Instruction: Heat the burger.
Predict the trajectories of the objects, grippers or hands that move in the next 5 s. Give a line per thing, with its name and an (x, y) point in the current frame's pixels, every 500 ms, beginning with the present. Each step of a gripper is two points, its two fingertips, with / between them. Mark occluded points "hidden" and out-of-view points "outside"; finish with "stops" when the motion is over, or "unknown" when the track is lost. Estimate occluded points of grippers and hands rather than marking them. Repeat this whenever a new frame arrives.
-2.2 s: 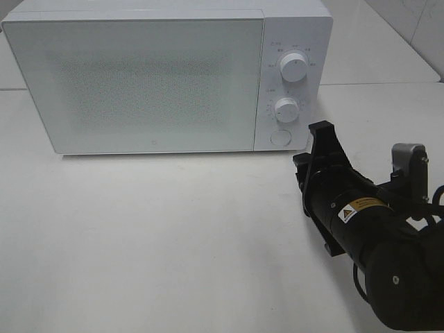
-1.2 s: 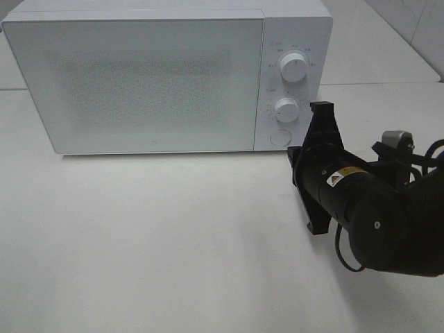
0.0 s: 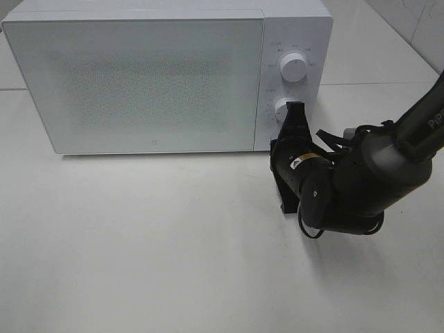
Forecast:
white microwave door: (144, 85) (144, 85) (144, 85) (141, 93) (121, 120) (93, 143) (86, 149) (78, 155) stops
right gripper: (276, 142)/(277, 148) (280, 137)/(280, 144) (277, 135)/(278, 141) (277, 133)/(278, 140) (277, 133)/(277, 139) (277, 131)/(278, 138) (277, 128)/(278, 135) (277, 126)/(278, 133) (278, 136)/(280, 143) (268, 144)/(270, 152) (251, 150)/(251, 159)

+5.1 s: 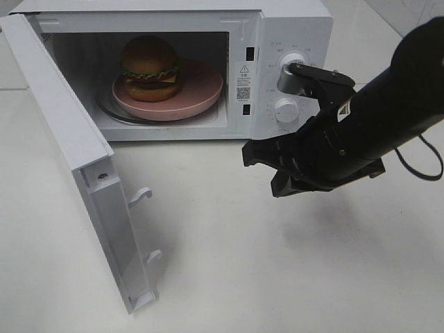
burger: (150, 69) (150, 69) (150, 69) (150, 69) (150, 69) (150, 69) (150, 69) (150, 69) (150, 69) (146, 70) (141, 72)
right gripper: (247, 151)/(247, 161) (271, 163)/(273, 173) (295, 174)/(300, 184) (300, 179)/(298, 188) (269, 165)/(264, 174) (234, 148)/(229, 157) (205, 136)/(202, 146) (189, 131)/(188, 143) (179, 126)/(179, 141) (181, 118)/(179, 132) (181, 114)/(178, 128)

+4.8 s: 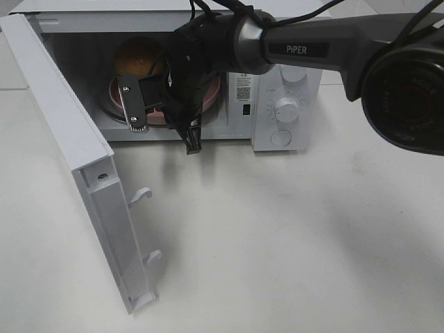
pink plate: (165, 93) (163, 96) (167, 102) (164, 103) (173, 112) (199, 122) (229, 142) (269, 163) (321, 172) (394, 166) (427, 157)
burger: (143, 71) (139, 74) (142, 83) (138, 84) (145, 93) (169, 100) (198, 117) (234, 136) (286, 139) (367, 126) (425, 120)
right gripper: (182, 113)/(180, 127) (179, 116)/(176, 129) (185, 123)/(180, 138) (189, 127)/(183, 142) (205, 137)/(200, 151) (237, 150)/(232, 165) (274, 171)/(270, 187) (323, 194)/(318, 211) (385, 203)/(378, 221) outside outside

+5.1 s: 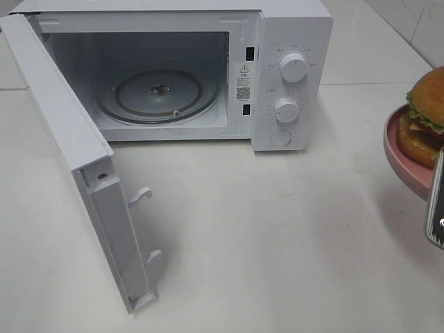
pink plate: (432, 155) (441, 144) hidden hidden (441, 232) (440, 227) (437, 219) (436, 214) stops
right gripper: outside outside outside outside (442, 223)/(424, 242) (442, 221)/(420, 241) (441, 218)/(416, 240) (443, 201)/(432, 221) outside outside outside

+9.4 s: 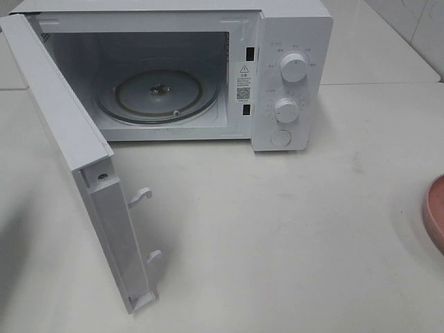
white microwave door: (78, 155) (79, 155) (94, 145) (124, 120) (140, 98) (143, 89) stops
left gripper: outside outside (54, 121)/(59, 126) (98, 111)/(103, 116) (138, 80)/(144, 84) (169, 69)/(175, 72) (189, 80)/(195, 82) (173, 109)/(180, 112) (155, 147)/(162, 151) (138, 187)/(145, 192) outside

